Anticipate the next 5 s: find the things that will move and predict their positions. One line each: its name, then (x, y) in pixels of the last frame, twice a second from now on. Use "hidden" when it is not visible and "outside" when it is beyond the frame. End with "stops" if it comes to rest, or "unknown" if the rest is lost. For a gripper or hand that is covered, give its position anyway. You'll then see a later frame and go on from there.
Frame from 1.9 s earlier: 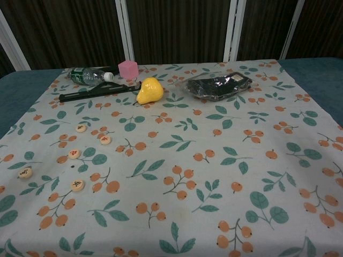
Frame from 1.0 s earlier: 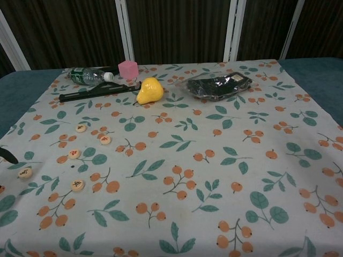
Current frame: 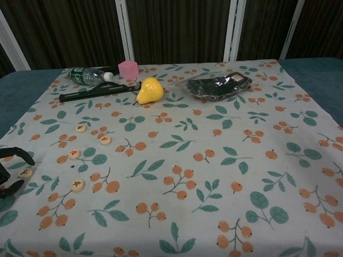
round wooden chess piece with black character: (25, 173) (25, 172) (25, 170) (44, 154) (63, 147) (72, 149) (74, 151) stops
robot's left hand: (5, 185) (8, 185) (9, 183) (29, 161) (55, 153) (61, 156) (62, 157) (58, 156) (50, 182) (59, 195) (58, 194)

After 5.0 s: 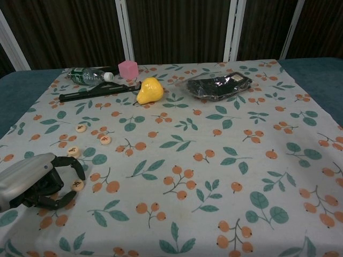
round wooden chess piece with black character: (78, 185) (77, 185) (73, 157) (71, 142) (72, 147) stops
robot's left hand: (58, 194) (57, 193) (54, 151) (57, 150) (58, 153) (56, 153) (61, 139) (90, 133) (97, 142) (96, 144) (96, 144)

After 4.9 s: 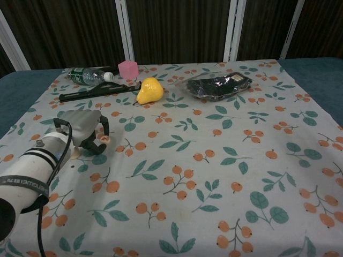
round wooden chess piece with red character: (105, 140) (107, 128) (77, 136) (69, 142) (70, 144) (72, 145) stops
robot's left hand: (96, 145) (97, 132) (55, 140) (54, 148) (56, 148) (57, 150) (57, 137) (63, 113) (69, 122) (71, 131) (72, 133)

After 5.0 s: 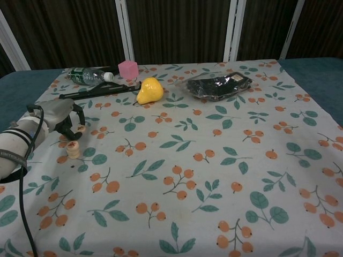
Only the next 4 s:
round wooden chess piece with black character: (81, 128) (85, 120) (77, 124) (69, 135) (71, 139) (72, 141) stops
robot's left hand: (72, 133) (73, 125) (56, 129) (51, 138) (54, 142) (55, 144) (53, 146) (59, 124) outside

